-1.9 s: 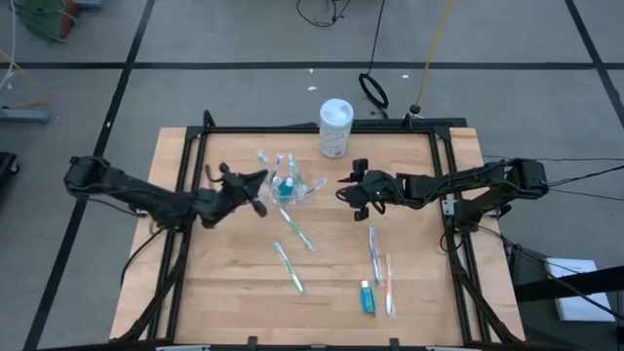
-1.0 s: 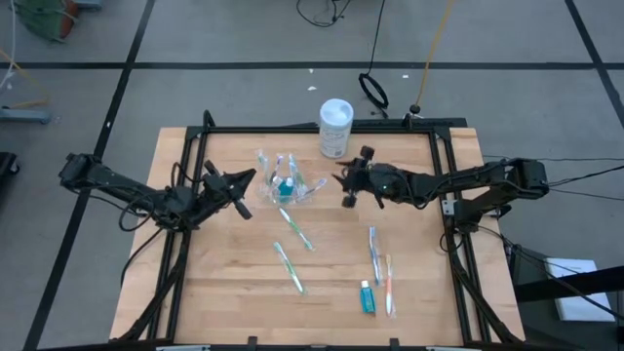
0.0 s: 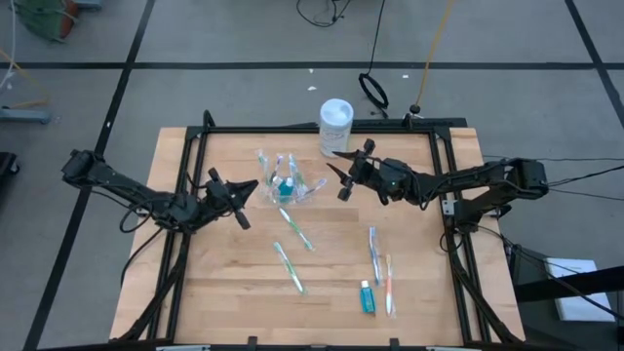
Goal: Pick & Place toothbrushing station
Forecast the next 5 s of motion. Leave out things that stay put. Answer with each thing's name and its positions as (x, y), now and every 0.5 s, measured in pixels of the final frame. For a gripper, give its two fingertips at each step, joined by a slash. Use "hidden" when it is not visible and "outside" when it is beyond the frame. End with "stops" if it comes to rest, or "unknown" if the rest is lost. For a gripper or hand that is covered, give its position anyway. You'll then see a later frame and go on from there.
teal mouthwash bottle: (368, 298) (368, 298) (368, 298) (368, 298) (368, 298) (368, 298) (368, 298) (368, 299) (368, 300) (362, 294) (334, 255)
robot's left gripper: (258, 181)/(259, 183) (260, 185)/(261, 187) (266, 198)/(266, 200) (269, 186)/(272, 193) (270, 179)/(274, 188) (274, 169)/(278, 177) (275, 175)/(278, 181) stops
robot's right gripper: (327, 162)/(333, 153) (327, 162)/(333, 153) (327, 162)/(333, 153) (328, 161)/(333, 152) (330, 160)/(335, 151) (333, 162)/(339, 153) (333, 209)/(336, 200) (360, 265)/(365, 257) (363, 285)/(369, 279) (358, 292)/(362, 288) (327, 275)/(328, 271)

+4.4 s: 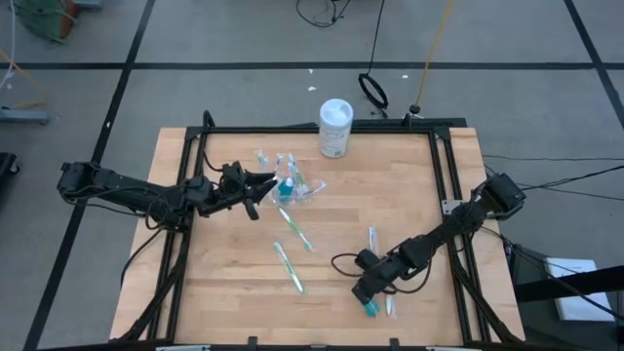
teal mouthwash bottle: (368, 301) (339, 263) (311, 225) (283, 186) (285, 184) (285, 184) (280, 189) stops
blue toothbrush: (374, 255) (374, 255) (374, 255) (374, 255) (374, 255) (374, 255) (374, 255) (374, 255) (369, 245) (357, 218) (344, 191)
robot's left gripper: (275, 175)/(277, 181) (275, 175)/(277, 181) (275, 175)/(277, 181) (275, 175)/(278, 182) (275, 175)/(278, 182) (275, 177)/(278, 184) (274, 171)/(277, 177) (273, 168)/(277, 174) (271, 163)/(275, 169) stops
robot's right gripper: (358, 292)/(363, 287) (341, 287)/(343, 283) (297, 205)/(299, 199) (278, 176)/(281, 172) (280, 182)/(283, 175) (279, 184)/(285, 174) (302, 186)/(307, 173) (346, 227)/(352, 216) (369, 246)/(377, 239) (357, 242)/(358, 240) (336, 184)/(336, 184)

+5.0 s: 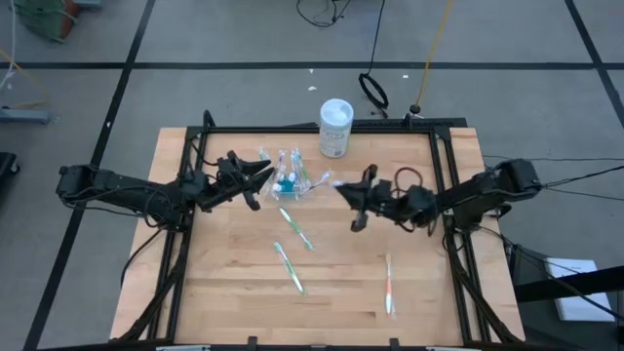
blue toothbrush: (344, 191) (331, 191) (318, 190) (304, 190) (305, 187) (306, 183) (312, 182) stops
robot's left gripper: (271, 161)/(274, 168) (274, 168)/(277, 174) (273, 167)/(277, 174) (272, 163)/(276, 170) (268, 154)/(271, 161) (267, 153)/(270, 160) (276, 172)/(277, 179) (277, 253)/(276, 259) (270, 253)/(275, 254) (275, 238)/(281, 239) (279, 235)/(284, 237)
robot's right gripper: (336, 184)/(336, 184) (303, 170)/(303, 170) (303, 186)/(303, 186) (303, 189)/(303, 188) (308, 188)/(308, 188) (312, 183)/(317, 173) (340, 206)/(344, 194) (353, 225)/(353, 213) stops

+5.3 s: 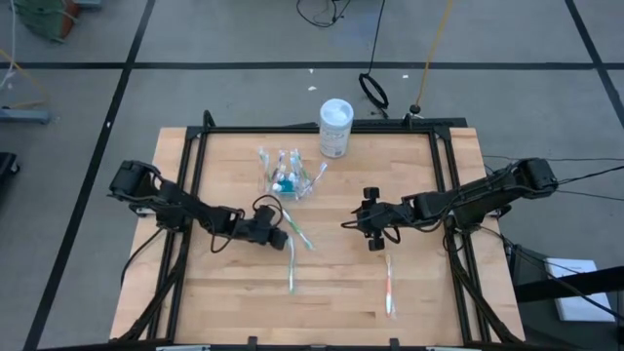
teal-green toothbrush: (291, 265) (293, 262) (296, 259) (296, 258) (301, 258) (297, 240) (280, 210) (279, 195) (278, 180) stops
robot's left gripper: (284, 238)/(286, 239) (295, 233)/(296, 234) (285, 210)/(285, 210) (292, 231)/(293, 234) (303, 246)/(307, 254) (307, 247)/(307, 247) (276, 170)/(278, 172) (275, 150)/(275, 150) (273, 169)/(274, 170) (273, 170)/(275, 171) (268, 163)/(278, 171)

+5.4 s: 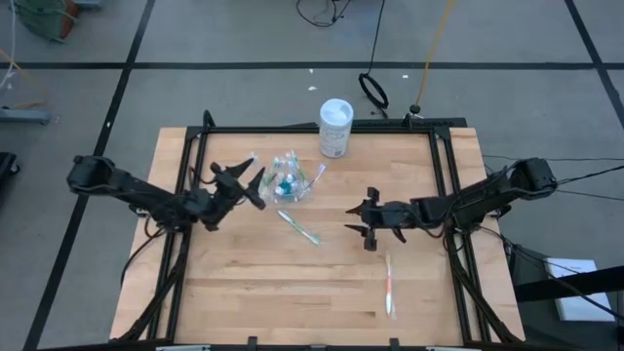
green toothbrush: (298, 227) (297, 226) (296, 226) (294, 225) (292, 221) (302, 207) (314, 175) (316, 185) (317, 181) (322, 180) (316, 181)
robot's left gripper: (254, 159)/(265, 168) (250, 153)/(262, 160) (255, 146)/(265, 154) (264, 154)/(273, 163) (268, 160)/(275, 170) (270, 166)/(276, 175) (273, 173)/(279, 184) (271, 167)/(278, 178) (266, 153)/(274, 162) stops
robot's right gripper: (344, 225)/(345, 213) (341, 236)/(342, 226) (331, 249)/(331, 237) (313, 242)/(315, 232) (312, 234)/(312, 233) (320, 207)/(320, 207) (340, 168)/(340, 168) (340, 174)/(340, 174) (341, 166)/(341, 166) (341, 166)/(341, 166) (334, 163)/(334, 163)

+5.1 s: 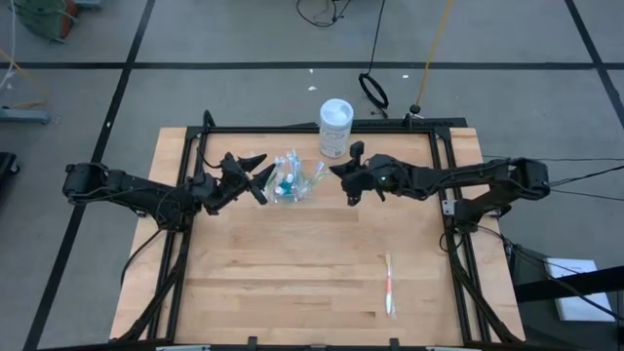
orange toothbrush: (389, 286) (389, 286) (389, 286) (389, 286) (388, 286) (387, 286) (376, 270) (353, 237) (339, 210) stops
robot's left gripper: (267, 156)/(275, 165) (267, 154)/(275, 163) (267, 154)/(274, 163) (267, 155)/(274, 163) (266, 154)/(274, 163) (267, 154)/(274, 162) (267, 155)/(274, 163) (267, 155)/(274, 163) (292, 174)/(296, 185) (331, 196)/(333, 208) (335, 190)/(338, 198)
robot's right gripper: (330, 167)/(330, 167) (319, 168)/(320, 165) (319, 172)/(321, 162) (338, 194)/(342, 184) (388, 265)/(394, 260) (386, 266)/(391, 261) (372, 255)/(373, 254) (342, 224)/(342, 224) (338, 198)/(338, 198) stops

